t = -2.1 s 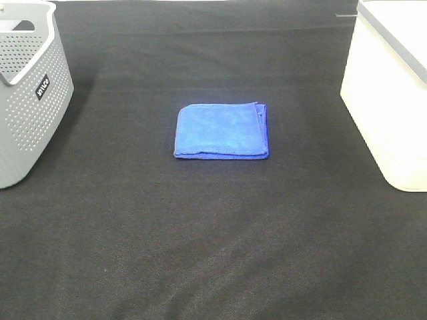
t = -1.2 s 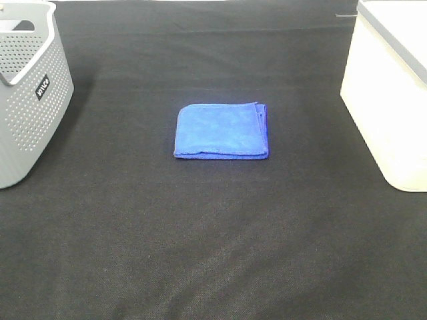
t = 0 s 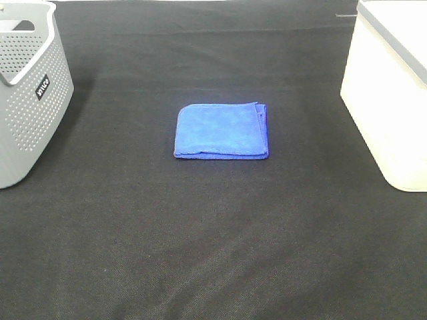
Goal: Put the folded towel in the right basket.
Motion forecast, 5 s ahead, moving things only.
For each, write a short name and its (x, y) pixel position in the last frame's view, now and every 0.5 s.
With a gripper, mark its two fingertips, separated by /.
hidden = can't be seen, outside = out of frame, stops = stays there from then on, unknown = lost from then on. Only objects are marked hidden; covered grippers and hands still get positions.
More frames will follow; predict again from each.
black robot gripper: outside outside outside outside outside outside (279, 49)/(338, 66) (245, 95)/(290, 114) (242, 115)/(284, 132) (233, 120)/(274, 135) (221, 128)/(255, 134)

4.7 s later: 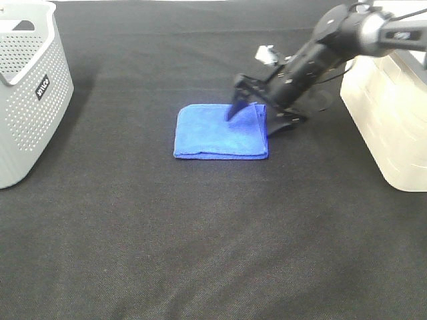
blue folded towel: (222, 131) (213, 132) (214, 121) (218, 87) (226, 27) hidden hidden hidden hidden hidden hidden
black robot gripper: (228, 120)/(268, 135) (215, 132)/(245, 132) (215, 115)/(239, 113) (214, 105)/(236, 103) outside outside outside outside outside outside outside

